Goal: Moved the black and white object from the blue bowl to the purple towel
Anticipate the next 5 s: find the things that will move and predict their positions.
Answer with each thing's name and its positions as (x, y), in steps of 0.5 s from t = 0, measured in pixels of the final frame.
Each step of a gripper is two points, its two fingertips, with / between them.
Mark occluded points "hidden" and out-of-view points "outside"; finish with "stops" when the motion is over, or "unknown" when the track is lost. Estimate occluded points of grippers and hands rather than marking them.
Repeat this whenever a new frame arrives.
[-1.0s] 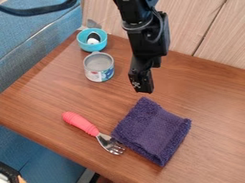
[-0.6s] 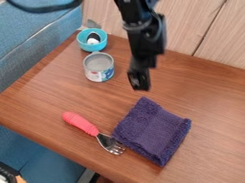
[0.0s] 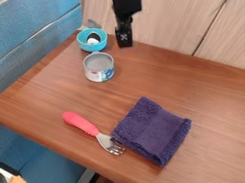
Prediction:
black and white sushi toy: (93, 39) (93, 39) (93, 39) (93, 39) (93, 38) (94, 38) (96, 33) (107, 39) (118, 46) (131, 76) (149, 120)
black robot gripper: (126, 46)/(123, 39) (105, 35)/(100, 28) (96, 36)/(93, 30) (96, 43)/(92, 36) (94, 44)/(91, 39) (95, 44)/(92, 39) (97, 37)/(94, 33) (106, 45)/(106, 40) (115, 52)/(118, 46) (128, 85)/(134, 77) (144, 129)/(153, 119)

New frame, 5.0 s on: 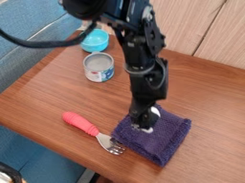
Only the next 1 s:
black and white sushi toy: (149, 120) (151, 129) (150, 126)
black robot gripper: (144, 129)/(153, 119) (145, 138)/(155, 127) (145, 133)/(154, 120)

